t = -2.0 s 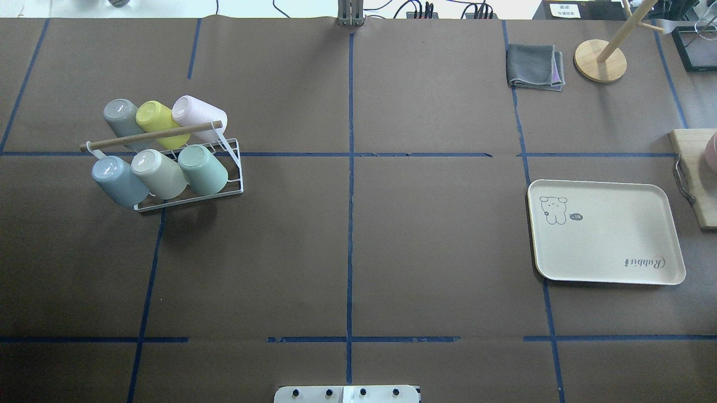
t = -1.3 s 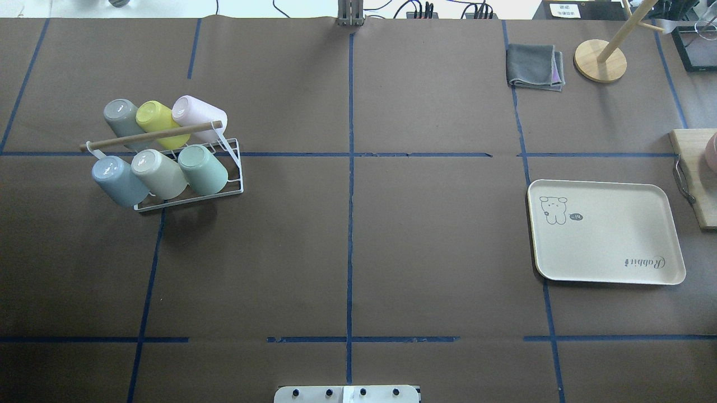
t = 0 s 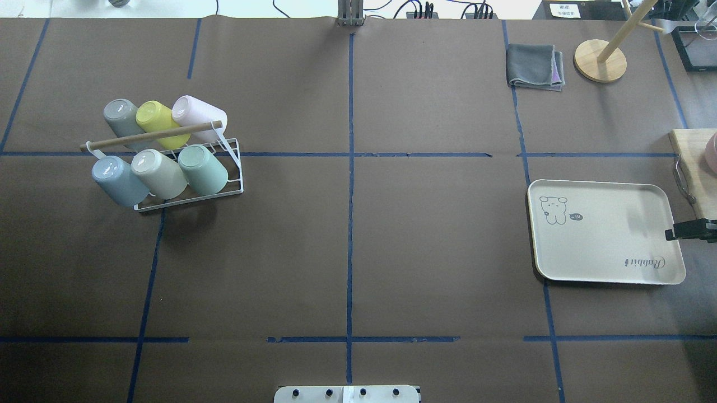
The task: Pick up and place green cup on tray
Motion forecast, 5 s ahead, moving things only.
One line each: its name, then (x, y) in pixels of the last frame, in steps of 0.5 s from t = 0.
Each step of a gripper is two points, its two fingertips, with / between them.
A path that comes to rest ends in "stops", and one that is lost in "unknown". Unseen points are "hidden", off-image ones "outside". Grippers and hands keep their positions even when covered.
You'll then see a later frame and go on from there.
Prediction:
cream rabbit tray: (605, 232) (605, 232) (603, 233) (597, 236) (581, 231) (560, 221) (482, 195) (408, 203) (366, 222) (353, 233) (352, 237)
robot's right gripper: (663, 234)/(701, 235) (659, 235)/(688, 236) (661, 235)/(680, 236) (660, 239)/(666, 239) (656, 238)/(658, 238) (624, 216)/(625, 216) (556, 189)/(558, 189) (466, 211)/(468, 211) (432, 232)/(434, 232) (423, 240)/(424, 240) (423, 240)/(429, 241)

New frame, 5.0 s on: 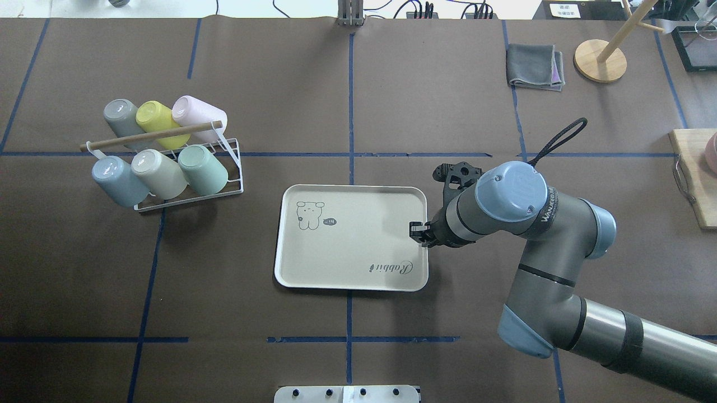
robot's left gripper: outside outside outside outside outside outside outside outside outside/(10, 96) (63, 41)/(73, 93) (126, 78)/(119, 132)
robot's right gripper: (421, 240)/(430, 241) (419, 223)/(456, 227) (476, 176)/(519, 177) (586, 138)/(632, 127) (716, 151)/outside outside outside outside stops

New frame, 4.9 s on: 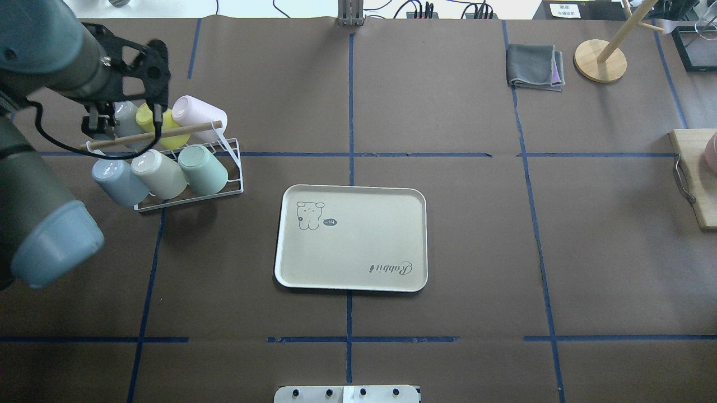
green cup: (203, 169) hidden hidden hidden (203, 169) (203, 169) (203, 169) (203, 167) (202, 164) (201, 162) (187, 154)
robot's left gripper: (115, 69)/(113, 124) (152, 100)/(130, 150) (177, 126)/(143, 166) (190, 136)/(154, 171) (201, 142)/(166, 176) (210, 144)/(177, 177) (215, 149)/(184, 180) (217, 155)/(186, 186) (216, 155)/(190, 181) (214, 154)/(192, 175) (204, 150)/(181, 171)

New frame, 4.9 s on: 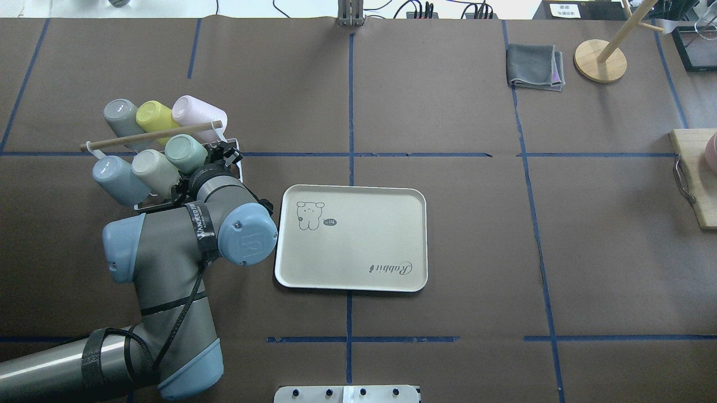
green cup: (190, 157) (177, 147) (161, 135) (148, 125) hidden (300, 149) (310, 171) (324, 197) (335, 207) (345, 212) (346, 212)
robot's left gripper: (206, 151)/(184, 173) (196, 142)/(171, 164) (182, 117)/(158, 144) (191, 120)/(188, 157) (229, 122)/(248, 158) (275, 122)/(304, 149) (306, 151)/(330, 171) (316, 182)/(339, 203) (339, 195)/(362, 216) stops

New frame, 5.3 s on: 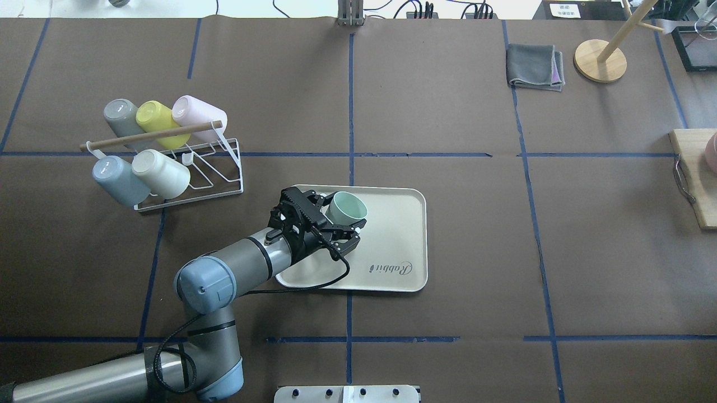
robot's left gripper: (338, 196)/(362, 220) (337, 196)/(362, 221) (337, 196)/(363, 221) (336, 194)/(365, 223) (336, 189)/(366, 219) (317, 167)/(347, 198) (272, 124)/(300, 165) (214, 95)/(236, 146) (171, 68)/(191, 122) (44, 33)/(73, 77) outside

